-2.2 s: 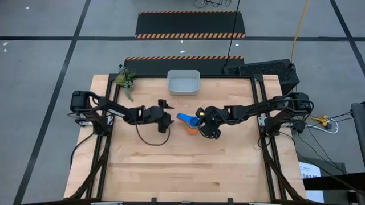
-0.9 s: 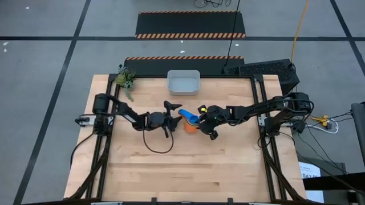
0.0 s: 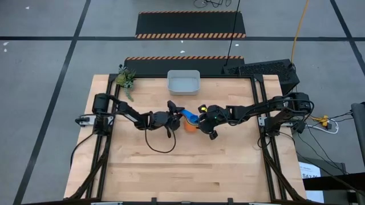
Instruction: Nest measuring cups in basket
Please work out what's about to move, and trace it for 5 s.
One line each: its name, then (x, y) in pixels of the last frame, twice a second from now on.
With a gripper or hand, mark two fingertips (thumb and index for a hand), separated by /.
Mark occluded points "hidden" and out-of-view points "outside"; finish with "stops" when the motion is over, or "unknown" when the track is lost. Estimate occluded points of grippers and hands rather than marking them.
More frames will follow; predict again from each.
nested colorful measuring cups: (190, 121) (190, 120) (186, 114) (185, 101) (185, 88) (186, 79) (188, 78) (190, 77) (194, 77) (196, 78) (196, 80)
gray plastic basket: (184, 83) (184, 83) (184, 83) (184, 83) (184, 83) (185, 83) (190, 83) stops
hand on the left: outside outside outside outside outside (136, 198)/(145, 192) (140, 199)/(149, 193) (145, 200)/(154, 193) (151, 200)/(158, 194) stops
robot's left gripper: (183, 111)/(182, 115) (183, 112)/(182, 114) (179, 103)/(179, 105) (178, 85)/(178, 88) (175, 67)/(176, 69) (177, 71)/(177, 73) (180, 69)/(179, 71) (184, 68)/(184, 70) (187, 68)/(186, 70) stops
robot's right gripper: (195, 128)/(194, 123) (195, 126)/(194, 122) (199, 119)/(199, 110) (212, 112)/(214, 103) stops

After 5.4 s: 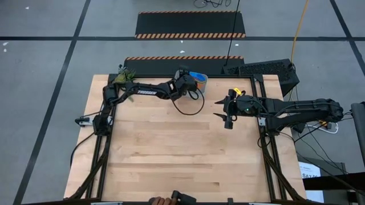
hand on the left: (153, 203)/(159, 197) (151, 203)/(159, 197) (151, 200)/(158, 194) (152, 200)/(159, 194) (152, 200)/(159, 194) (154, 199)/(161, 193) (157, 195)/(165, 190) (161, 192)/(169, 187) (163, 190)/(171, 187) (164, 192)/(172, 188) (166, 199)/(173, 195)
robot's left gripper: (187, 71)/(187, 74) (186, 73)/(185, 76) (186, 73)/(186, 76) (186, 74)/(186, 77) (187, 75)/(187, 79) (187, 76)/(187, 81) (186, 76)/(186, 82) (183, 74)/(183, 80) (185, 75)/(185, 84) (186, 76)/(186, 84) (189, 80)/(189, 89)
robot's right gripper: (214, 113)/(215, 104) (214, 113)/(215, 104) (214, 113)/(215, 104) (214, 113)/(215, 104) (214, 113)/(215, 104) (214, 113)/(215, 104) (214, 113)/(216, 104) (215, 113)/(216, 104) (214, 113)/(216, 104) (214, 113)/(216, 104) (207, 106)/(211, 97)

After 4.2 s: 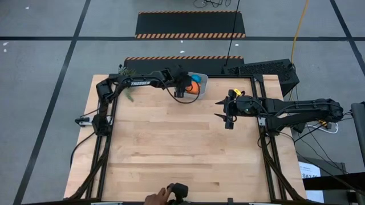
hand on the left: (163, 190)/(172, 187) (164, 194)/(172, 190) (167, 203)/(173, 198) (164, 200)/(172, 193) (163, 197)/(172, 191) (163, 194)/(172, 190) stops
robot's right gripper: (214, 113)/(216, 104) (213, 111)/(215, 102) (205, 102)/(209, 93) (203, 93)/(207, 85) (199, 86)/(201, 78) (195, 82)/(198, 73) (202, 85)/(206, 76) (208, 86)/(213, 77) stops

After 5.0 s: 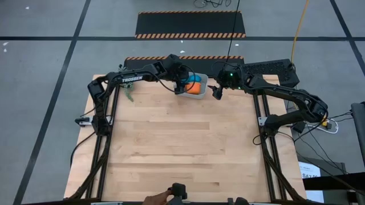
hand on the left: (163, 194)/(172, 190) (163, 193)/(172, 188) (163, 192)/(172, 186) (163, 191)/(172, 184) (162, 190)/(171, 184) (161, 189)/(169, 184) (161, 188)/(169, 183) (162, 186)/(170, 180) (162, 183)/(170, 178) stops

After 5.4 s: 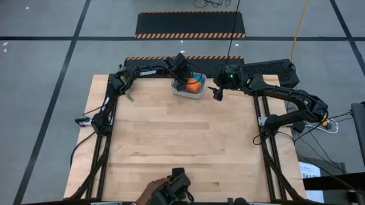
hand on the left: (163, 180)/(171, 177) (162, 182)/(170, 176) (159, 185)/(166, 179) (154, 191)/(160, 185) (158, 195)/(164, 190) (158, 199)/(164, 193) (156, 196)/(161, 189) (162, 196)/(169, 189) (162, 194)/(170, 188) (161, 186)/(170, 181) (162, 184)/(171, 179)
robot's left gripper: (185, 77)/(186, 82) (183, 74)/(184, 78) (182, 72)/(183, 79) (175, 79)/(176, 86) (178, 81)/(179, 88) (180, 80)/(181, 88) (175, 77)/(177, 84) (183, 78)/(185, 85) stops
robot's right gripper: (208, 87)/(211, 77) (208, 87)/(211, 77) (207, 85)/(210, 75) (207, 85)/(211, 75) (207, 86)/(211, 76) (206, 95)/(209, 85) stops

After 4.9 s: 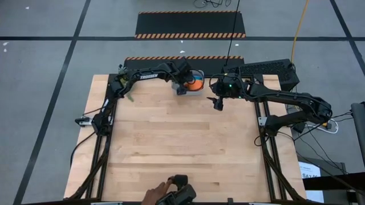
nested colorful measuring cups: (194, 83) (194, 83) (194, 83) (192, 84) (190, 85) (188, 82) (188, 82) (187, 81) (189, 80) (186, 79) (177, 74)
hand on the left: (163, 184)/(171, 179) (161, 182)/(169, 177) (160, 182)/(167, 176) (160, 182)/(167, 177) (160, 182)/(167, 179) (159, 181)/(167, 180) (159, 190)/(166, 188) (155, 199)/(162, 197) (152, 198)/(157, 196) outside outside
robot's left gripper: (186, 77)/(186, 88) (184, 75)/(185, 86) (182, 74)/(184, 86) (180, 78)/(181, 89) (181, 79)/(181, 87) (181, 79)/(181, 81) (178, 72)/(178, 75) (179, 72)/(179, 75) (181, 71)/(181, 73) (178, 70)/(177, 72) (173, 70)/(174, 73)
robot's right gripper: (207, 97)/(209, 87) (207, 97)/(209, 87) (207, 97)/(209, 87) (207, 97)/(209, 87) (207, 97)/(209, 87) (207, 97)/(209, 87) (207, 97)/(209, 87) (207, 97)/(209, 87) (207, 97)/(209, 87) (204, 93)/(208, 82) (199, 89)/(202, 82)

